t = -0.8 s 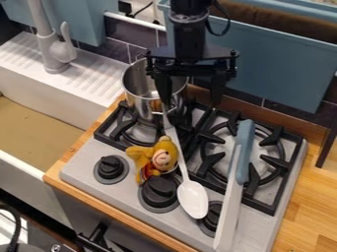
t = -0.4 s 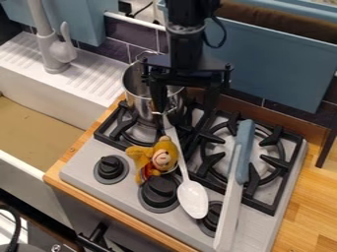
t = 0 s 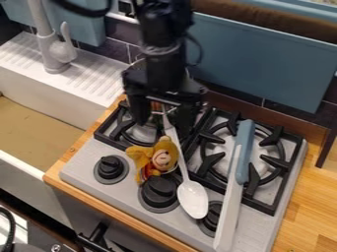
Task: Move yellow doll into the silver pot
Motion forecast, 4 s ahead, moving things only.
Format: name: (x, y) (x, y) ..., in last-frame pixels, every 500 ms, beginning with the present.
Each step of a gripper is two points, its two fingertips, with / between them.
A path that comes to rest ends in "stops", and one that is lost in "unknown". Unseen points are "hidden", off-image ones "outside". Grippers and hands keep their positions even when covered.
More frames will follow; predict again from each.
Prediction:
yellow plush bear doll: (153, 159) (153, 159) (148, 160) (146, 162) (140, 163) (129, 123) (141, 83) (167, 71) (166, 70)
black robot gripper: (141, 123)/(184, 134) (125, 136)/(165, 153) (130, 147)/(168, 165) (136, 154)/(168, 169) (133, 155)/(161, 167) (119, 118)/(149, 124) (130, 80)/(161, 82) (155, 69)/(186, 70) (155, 67)/(185, 69)

